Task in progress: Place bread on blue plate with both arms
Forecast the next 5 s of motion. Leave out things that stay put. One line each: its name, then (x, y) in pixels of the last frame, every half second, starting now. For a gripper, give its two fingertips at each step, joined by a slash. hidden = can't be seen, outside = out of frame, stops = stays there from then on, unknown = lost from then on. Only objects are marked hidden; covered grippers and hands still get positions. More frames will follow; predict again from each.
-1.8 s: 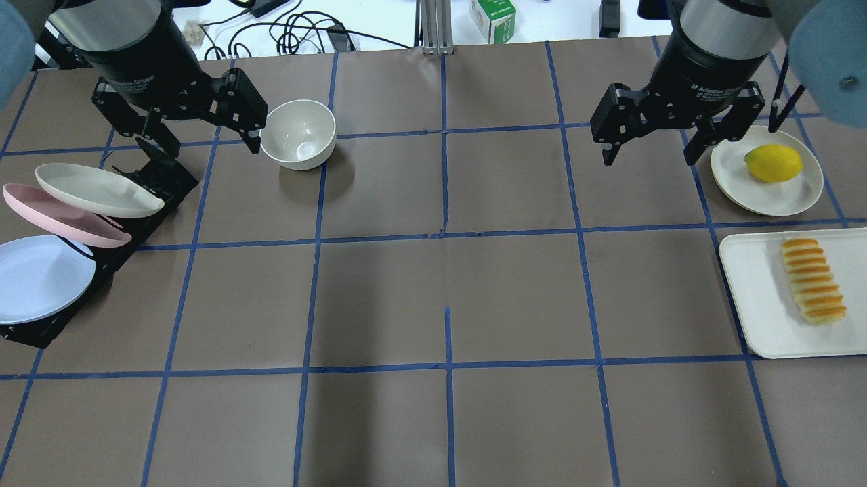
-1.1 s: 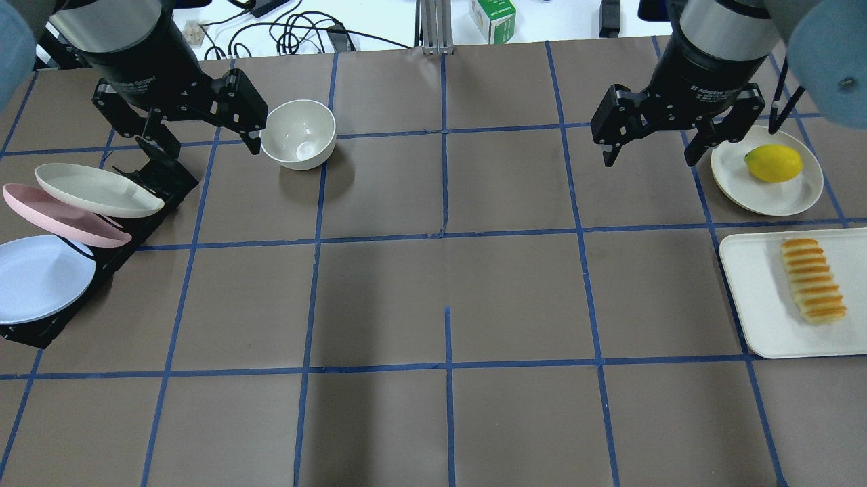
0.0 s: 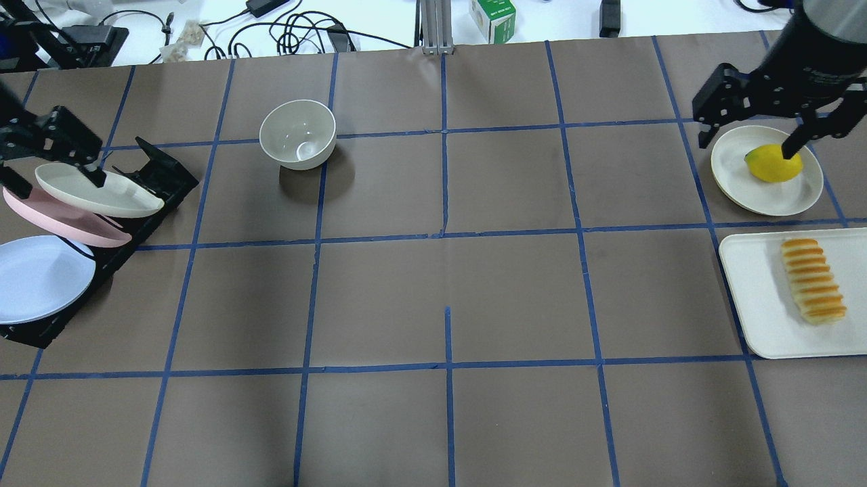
blue plate: (35, 280) (35, 280) (35, 280) (35, 280) (35, 280) (34, 280) (22, 280) (5, 290) (23, 276) (179, 243) (330, 209)
ridged golden bread: (813, 280) (813, 280) (813, 280) (813, 280) (813, 280) (813, 280) (815, 284) (833, 267) (833, 229) (785, 200) (714, 193)
robot's left gripper: (29, 195)/(97, 184) outside outside outside outside outside outside outside outside (130, 232)/(130, 232) (289, 198)/(289, 198)
robot's right gripper: (705, 145)/(782, 155) (807, 186)/outside (827, 224)/outside (817, 253)/outside (800, 262)/(858, 265) (786, 273)/(841, 276) (790, 278)/(831, 281) (820, 266)/(836, 267) (827, 224)/(835, 224) (777, 195)/(785, 196) (705, 186)/(712, 187)

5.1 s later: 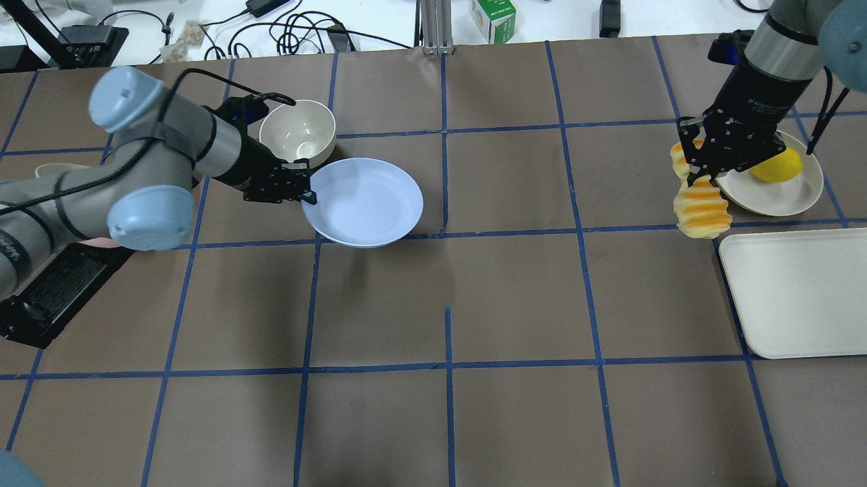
blue plate: (362, 202) (422, 224) (433, 235) stops
ridged golden bread: (699, 192) (653, 195) (606, 206) (530, 218) (466, 233) (433, 245) (427, 241) stops
robot's left gripper: (312, 200)/(312, 200) (378, 223)/(378, 223) (352, 216)/(382, 208) (270, 178)/(324, 171) (189, 156)/(257, 153) (195, 156)/(265, 156) (194, 165)/(265, 165) (193, 164)/(263, 164) stops
robot's right gripper: (693, 186)/(700, 187) (646, 189)/(654, 190) (599, 197)/(606, 198) (527, 201)/(534, 202) (456, 228)/(463, 228) (424, 241)/(430, 242) (421, 240)/(429, 240) (408, 223)/(446, 225) (419, 206)/(468, 211) (524, 166)/(581, 179) (602, 143)/(666, 159)

